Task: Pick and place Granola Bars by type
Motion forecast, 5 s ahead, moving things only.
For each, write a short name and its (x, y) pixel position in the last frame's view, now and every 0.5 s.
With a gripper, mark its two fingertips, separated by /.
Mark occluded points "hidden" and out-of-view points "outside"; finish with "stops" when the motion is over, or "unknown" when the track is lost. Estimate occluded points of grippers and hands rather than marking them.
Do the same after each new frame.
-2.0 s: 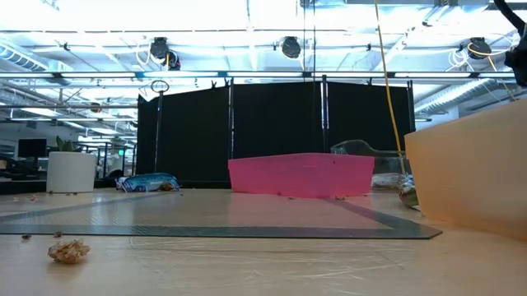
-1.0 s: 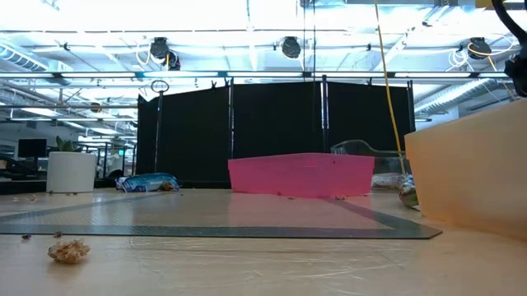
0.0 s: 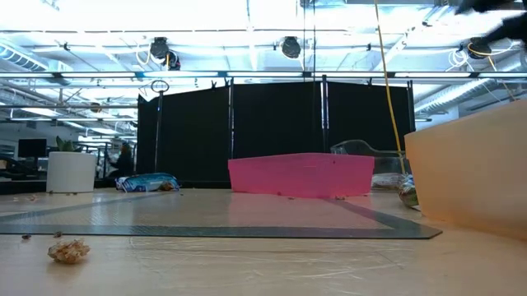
white wrapped granola bar: hidden hidden hidden hidden hidden hidden hidden hidden (21, 153) (186, 62) hidden
robot's left gripper: outside (74, 26)/(98, 8) outside/(28, 47) outside outside outside outside outside outside (190, 69)/(193, 67) outside
robot's right gripper: (453, 8)/(466, 36) outside outside outside outside outside outside outside outside outside outside

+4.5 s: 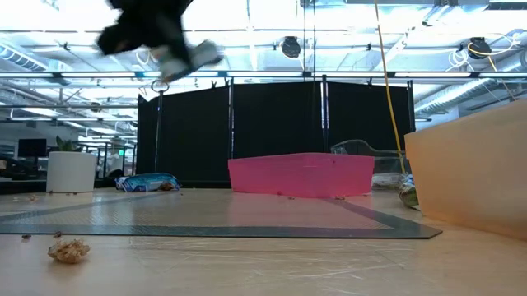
white wrapped granola bar: (186, 62) hidden hidden hidden hidden hidden (334, 17) (343, 60) (357, 103) (365, 136) (372, 161)
robot's left gripper: (190, 69)/(193, 67) outside outside outside outside outside outside outside outside outside outside
robot's right gripper: outside outside outside outside outside outside outside (329, 56)/(329, 56) (344, 103)/(345, 103) (350, 136)/(350, 136) (356, 164)/(356, 164)

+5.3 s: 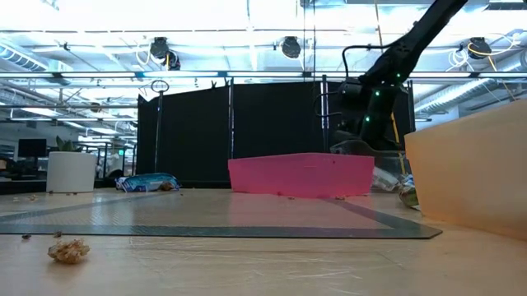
teal and white wrapped granola bar: (413, 193) (413, 193) (413, 193) (413, 193) (413, 193) (413, 193) (413, 193) (412, 193) (410, 193) (409, 192) (398, 176)
robot's right gripper: (359, 172)/(362, 172) (336, 136)/(344, 137) (325, 58)/(323, 62) (345, 30)/(327, 39) (401, 68)/(369, 76) (445, 138)/(404, 144) (446, 177)/(402, 181) (438, 172)/(394, 174) (435, 193)/(396, 193) (414, 194)/(407, 194) (391, 179)/(387, 179)

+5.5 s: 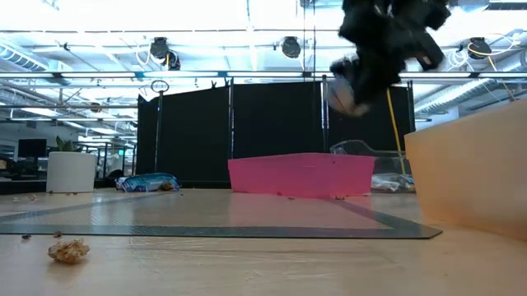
teal and white wrapped granola bar: (348, 95) (288, 7) hidden hidden hidden hidden hidden hidden hidden hidden hidden
robot's right gripper: (346, 102)/(344, 103) (285, 13)/(285, 15) outside outside outside outside outside outside outside outside outside

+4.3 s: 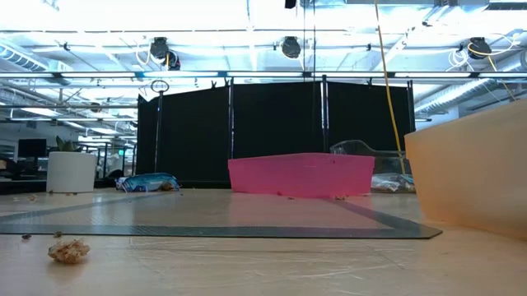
teal and white wrapped granola bar: hidden hidden (250, 2) (261, 39) (272, 76) (273, 119) (267, 151) hidden hidden hidden hidden
robot's left gripper: outside outside outside (263, 30)/(264, 28) (281, 67)/(282, 64) (282, 114)/(284, 112) (275, 148)/(277, 147) (269, 167)/(272, 166) (270, 166)/(283, 161) (267, 133)/(284, 125) (217, 95)/(230, 92)

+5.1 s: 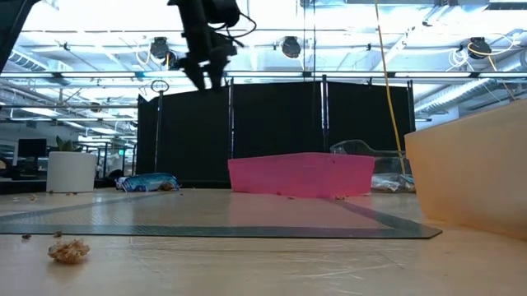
blue wrapped granola bar: (148, 183) (148, 183) (148, 183) (148, 183) (148, 183) (158, 148) (164, 127) hidden hidden hidden hidden
robot's left gripper: (206, 95)/(219, 93) (164, 120)/(175, 123) (147, 154)/(157, 159) (140, 173)/(148, 180) (137, 185)/(143, 187) (147, 173)/(147, 173) (160, 112)/(160, 112) (193, 66)/(193, 66) outside outside outside

